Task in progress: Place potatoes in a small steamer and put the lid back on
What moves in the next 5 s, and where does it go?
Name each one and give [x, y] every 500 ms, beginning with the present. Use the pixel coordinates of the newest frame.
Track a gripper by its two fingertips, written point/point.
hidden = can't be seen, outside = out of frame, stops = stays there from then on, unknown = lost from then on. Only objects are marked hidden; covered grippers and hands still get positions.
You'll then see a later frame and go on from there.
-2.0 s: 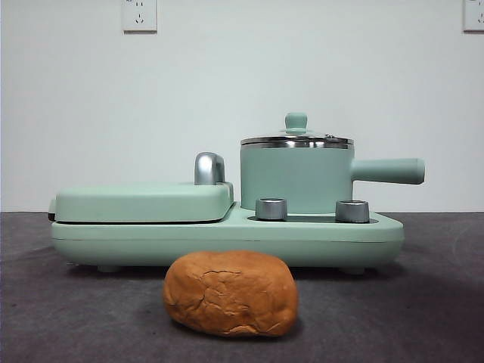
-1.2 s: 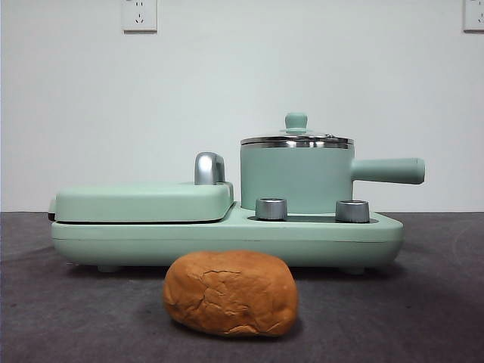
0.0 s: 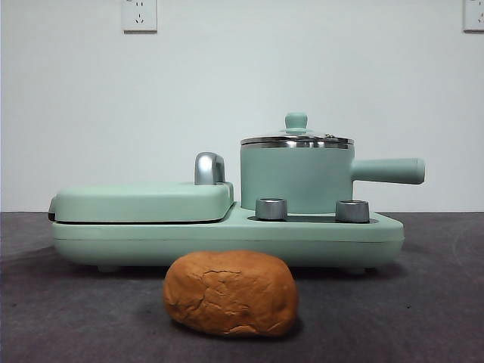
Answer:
left gripper: outside [16, 21]/[20, 16] [61, 12]/[77, 5] [152, 37]/[170, 28] [219, 72]/[240, 64] [261, 90]/[282, 83] [285, 102]/[306, 97] [290, 116]/[311, 112] [288, 126]/[309, 123] [291, 125]/[308, 122] [286, 116]/[303, 113]

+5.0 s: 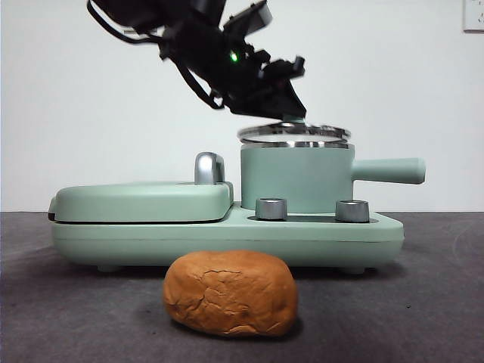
glass lid with green knob: [294, 129] [252, 89] [196, 59] [118, 61] [71, 40] [64, 39] [59, 40] [59, 40] [58, 42] stops
brown potato: [231, 293] [231, 293] [231, 293] [231, 293] [231, 293] [231, 293] [236, 295] [270, 222] [302, 95] [307, 100] [302, 140]
left gripper: [287, 118]/[305, 115] [246, 71]/[264, 67] [190, 35]/[209, 32] [113, 34]/[137, 30] [64, 12]/[90, 10] [57, 11]/[83, 9] [53, 12]/[79, 10] [53, 12]/[79, 10] [52, 15]/[78, 12] stops
right gripper: outside outside [445, 29]/[464, 38] [381, 70]/[396, 81] [285, 157]/[302, 159] [233, 238]/[257, 230] [224, 291]/[250, 278] [261, 212]/[290, 202] [289, 81]/[323, 79] [294, 89]/[325, 87] [286, 131]/[313, 130]

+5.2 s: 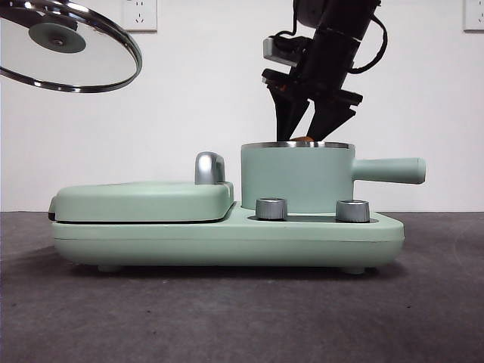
glass lid with green knob: [56, 45] [56, 45] [56, 45] [68, 42] [147, 51] [220, 83] [271, 97] [293, 120] [297, 131] stops
left gripper: [50, 18]/[76, 16] [50, 18]/[76, 16] [50, 18]/[76, 16] [62, 14]/[87, 12] [143, 26]/[165, 23] [215, 65]/[234, 61] [263, 82]/[282, 78] [286, 106]/[304, 103] [290, 119]/[307, 116] [291, 123]/[309, 121] [291, 124]/[308, 121]
right gripper: [283, 147]/[309, 146] [279, 152]/[308, 152] [306, 49]/[343, 60] [354, 59]/[394, 70] [409, 98]/[451, 104] [430, 76]/[473, 81] [440, 74]/[482, 78] [445, 80]/[482, 83] [448, 83]/[482, 86] stops

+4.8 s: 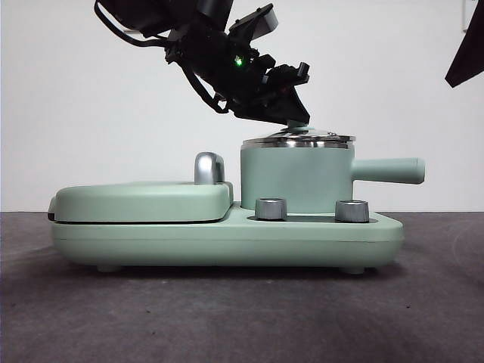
left gripper: [291, 123]/[309, 121] [290, 124]/[307, 122] [290, 124]/[307, 122] [290, 124]/[307, 122] [289, 123]/[307, 122] [289, 123]/[307, 122] [287, 123]/[308, 121] [282, 123]/[311, 121] [264, 104]/[298, 92] [215, 99]/[249, 75] [151, 104]/[188, 74]
right gripper: [449, 84]/[482, 87] [451, 87]/[482, 90] [451, 87]/[482, 90] [451, 88]/[482, 91] [452, 89]/[482, 92] [455, 92]/[482, 95] [458, 96]/[482, 99] [462, 100]/[482, 104] [462, 102]/[482, 105] [456, 99]/[482, 102] [455, 98]/[482, 101]

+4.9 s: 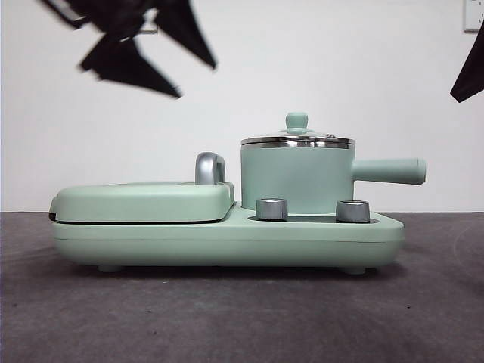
left gripper: [179, 95]/[215, 67] [85, 124]/[124, 92] [31, 129]/[62, 102] [39, 110]/[44, 104] outside outside outside outside outside outside outside
right gripper: [455, 98]/[482, 101] [454, 98]/[482, 101] [453, 95]/[480, 98] [457, 87]/[467, 90] [457, 87]/[467, 90] [457, 87]/[467, 90] [457, 87]/[467, 90] outside outside outside outside

